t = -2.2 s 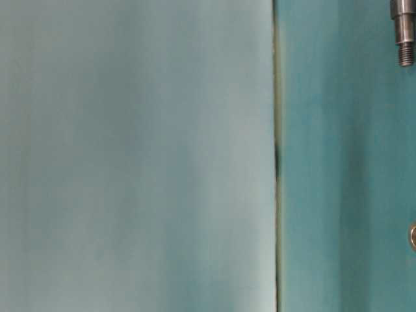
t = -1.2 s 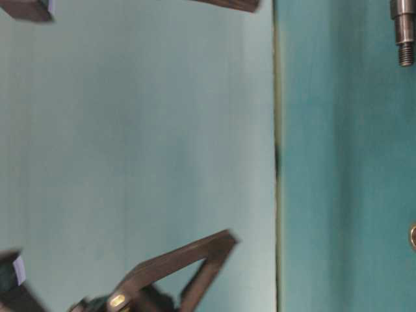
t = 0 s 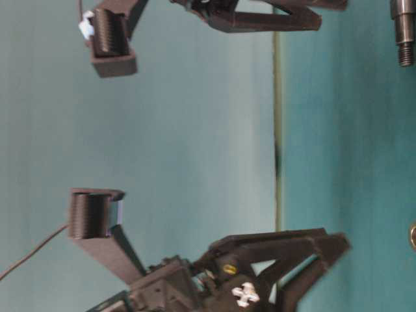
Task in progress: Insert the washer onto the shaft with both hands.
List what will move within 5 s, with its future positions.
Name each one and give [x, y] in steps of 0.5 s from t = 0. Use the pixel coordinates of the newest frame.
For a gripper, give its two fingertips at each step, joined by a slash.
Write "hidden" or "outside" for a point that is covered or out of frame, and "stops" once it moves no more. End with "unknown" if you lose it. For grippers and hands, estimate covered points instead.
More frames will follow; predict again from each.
left gripper: [347, 242]/[324, 233] [415, 259]/[370, 242] [415, 251]/[398, 235] [415, 243]/[400, 231] [415, 242]/[405, 230] [415, 241]/[408, 229] [415, 240]/[411, 228] [415, 236]/[415, 229] stops
right gripper: [346, 3]/[320, 23] [384, 0]/[340, 14] [412, 0]/[365, 22] [415, 0]/[384, 22] [415, 0]/[398, 21] [415, 0]/[399, 21] [415, 0]/[400, 21] [415, 1]/[403, 17] [415, 3]/[408, 13] [415, 7]/[409, 14] [415, 7]/[409, 15]

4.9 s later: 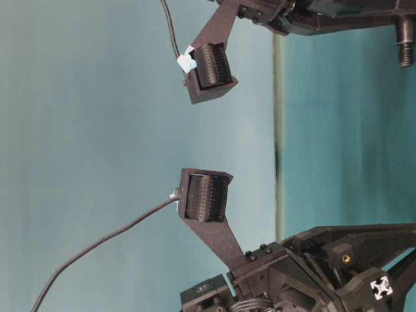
threaded steel shaft: [404, 23] [403, 24] [403, 24] [401, 25] [398, 26] [387, 28] [365, 31] [363, 26] [368, 35] [375, 48] [382, 62]
metal ring washer: hidden hidden hidden hidden hidden [397, 226] [358, 212] [328, 192] [325, 172] [330, 152] [334, 133]
left gripper: [415, 234]/[415, 230] [415, 235]/[415, 231] [415, 235]/[415, 231] [415, 234]/[413, 231] [415, 233]/[410, 229] [402, 227]/[392, 223] [366, 212]/[353, 207] [335, 190]/[323, 186] [332, 168]/[321, 166] [336, 147]/[326, 146] [340, 126]/[331, 125]
right gripper: [415, 7]/[409, 15] [415, 9]/[408, 17] [415, 9]/[408, 17] [414, 10]/[405, 18] [413, 10]/[402, 18] [404, 12]/[392, 19] [384, 15]/[373, 19] [386, 8]/[374, 12] [392, 19]/[380, 21] [398, 34]/[385, 34] [403, 49]/[390, 48]

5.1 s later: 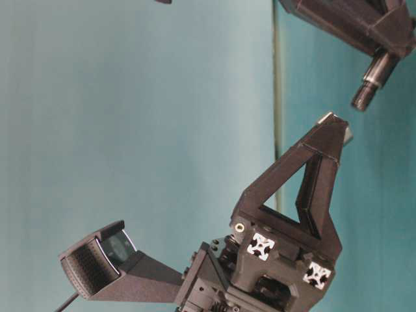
threaded steel shaft: [383, 64] [377, 71] [368, 79] [359, 84] [359, 86] [364, 87] [369, 89] [373, 90] stops
metal ring washer: [335, 129] [337, 126] [338, 125] [343, 120] [348, 108] [356, 102] [364, 96] [370, 92] stops
left gripper: [341, 122]/[332, 122] [342, 118]/[334, 119] [344, 116]/[335, 118] [348, 110]/[340, 112] [353, 97]/[345, 101] [360, 90]/[352, 94] [367, 84]/[360, 88] [371, 92]/[363, 95] [361, 153]/[347, 150] [351, 214]/[332, 205] [343, 262]/[320, 248]
right gripper: [404, 52]/[391, 51] [399, 61]/[386, 59] [390, 69]/[377, 67] [380, 76]/[368, 74] [380, 77]/[368, 75] [385, 78]/[372, 76] [390, 80]/[376, 77] [394, 81]/[380, 77] stops

